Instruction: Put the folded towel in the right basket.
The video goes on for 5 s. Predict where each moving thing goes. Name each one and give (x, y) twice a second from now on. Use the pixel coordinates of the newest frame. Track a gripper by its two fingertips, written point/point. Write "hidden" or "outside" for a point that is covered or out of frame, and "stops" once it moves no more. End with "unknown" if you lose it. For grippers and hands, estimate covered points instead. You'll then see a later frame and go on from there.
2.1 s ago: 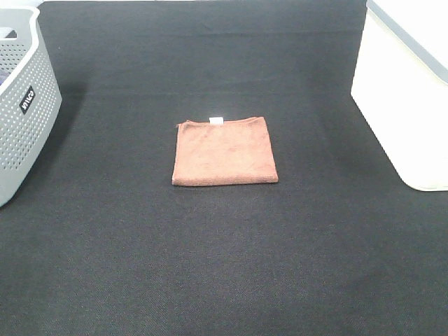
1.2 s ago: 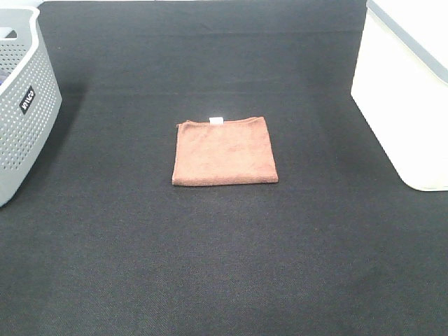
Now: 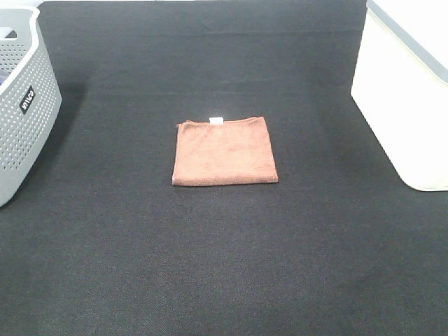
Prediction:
black robot gripper: outside outside outside outside outside outside (346, 34)/(394, 47) (263, 68)/(309, 77) (244, 111)/(283, 121) (242, 132)/(279, 140) (245, 145)/(280, 149)

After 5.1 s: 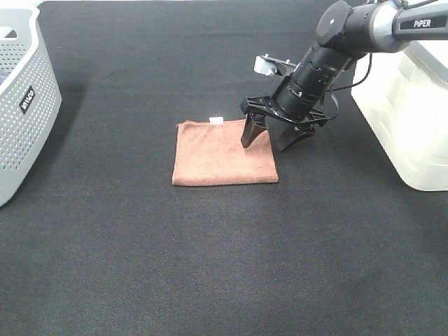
folded orange towel: (225, 152) (235, 140) (246, 127) (265, 103) (314, 33) (418, 24) (442, 39) hidden hidden hidden hidden
black robot gripper: (246, 147)/(281, 150) (253, 125)/(277, 127) (261, 104)/(273, 104) (267, 87)/(270, 86) outside outside outside outside outside outside outside

